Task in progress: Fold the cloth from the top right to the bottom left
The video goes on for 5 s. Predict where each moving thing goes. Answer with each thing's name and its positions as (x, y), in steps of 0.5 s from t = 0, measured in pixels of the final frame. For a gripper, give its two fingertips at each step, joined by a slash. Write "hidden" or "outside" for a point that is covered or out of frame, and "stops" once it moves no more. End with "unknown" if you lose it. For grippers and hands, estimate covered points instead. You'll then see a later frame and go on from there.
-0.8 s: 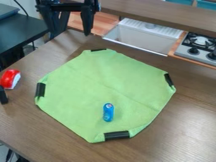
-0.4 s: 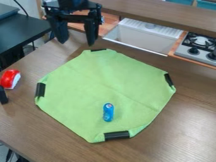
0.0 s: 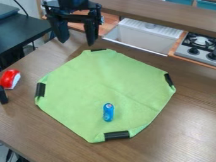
black robot gripper: (63, 43)/(90, 46) (76, 41)/(97, 48) (78, 37)/(95, 46) (80, 34)/(93, 44) (80, 36)/(91, 45) (79, 38)/(88, 48) (79, 40)/(88, 50) (82, 42)/(92, 52) (88, 46)/(95, 54) (93, 50)/(98, 56) (92, 51)/(97, 56)

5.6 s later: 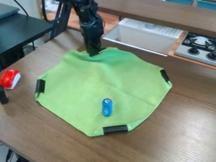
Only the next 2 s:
green cloth with black tape: (102, 88) (103, 94) (103, 97) (104, 101) (104, 105)
black robot gripper: (90, 53)/(93, 56) (97, 66)/(101, 69) (108, 76)/(113, 80) (111, 95)/(116, 99) (115, 114)/(119, 118)

